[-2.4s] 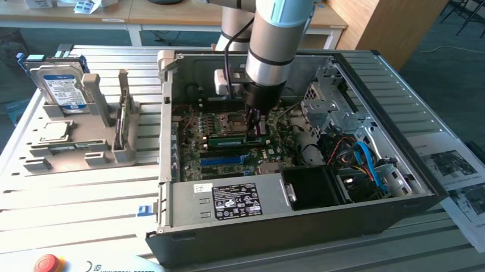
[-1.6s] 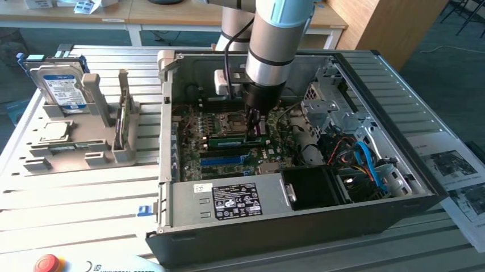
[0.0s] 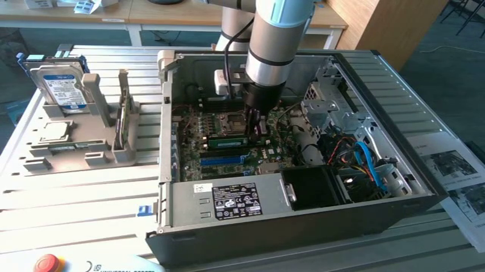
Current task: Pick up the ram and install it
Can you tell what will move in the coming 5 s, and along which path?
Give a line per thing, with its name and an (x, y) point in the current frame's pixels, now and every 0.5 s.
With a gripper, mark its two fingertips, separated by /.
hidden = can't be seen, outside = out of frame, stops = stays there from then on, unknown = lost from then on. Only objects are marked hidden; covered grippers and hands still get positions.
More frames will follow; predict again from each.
gripper: (247, 136)/(250, 145) (247, 136)/(250, 145) (248, 135)/(250, 144) (248, 133)/(250, 142) (249, 129)/(251, 139) (250, 125)/(252, 135) (250, 121)/(253, 131) (251, 118)/(253, 127) (252, 114)/(254, 124) (253, 111)/(255, 120) (253, 107)/(256, 117)

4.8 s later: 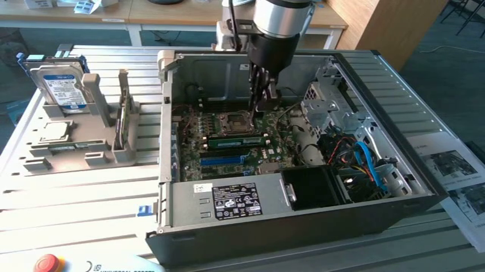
gripper: (253, 108)/(256, 118) (254, 105)/(256, 115) (254, 104)/(257, 114) (254, 104)/(257, 114) (254, 102)/(257, 112) (255, 100)/(257, 110) (255, 98)/(258, 108) (255, 98)/(258, 108) (255, 97)/(258, 107) stops

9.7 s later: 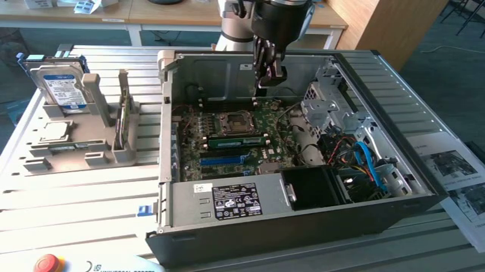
gripper: (258, 96)/(258, 96) (259, 96)/(259, 96) (264, 96)/(264, 96) (269, 95)/(269, 96) (272, 95)/(272, 96) (276, 95)/(276, 95) (279, 95)/(279, 95) (279, 95)/(279, 95) (279, 96)/(279, 96) (278, 98)/(278, 98) (277, 101)/(277, 101)

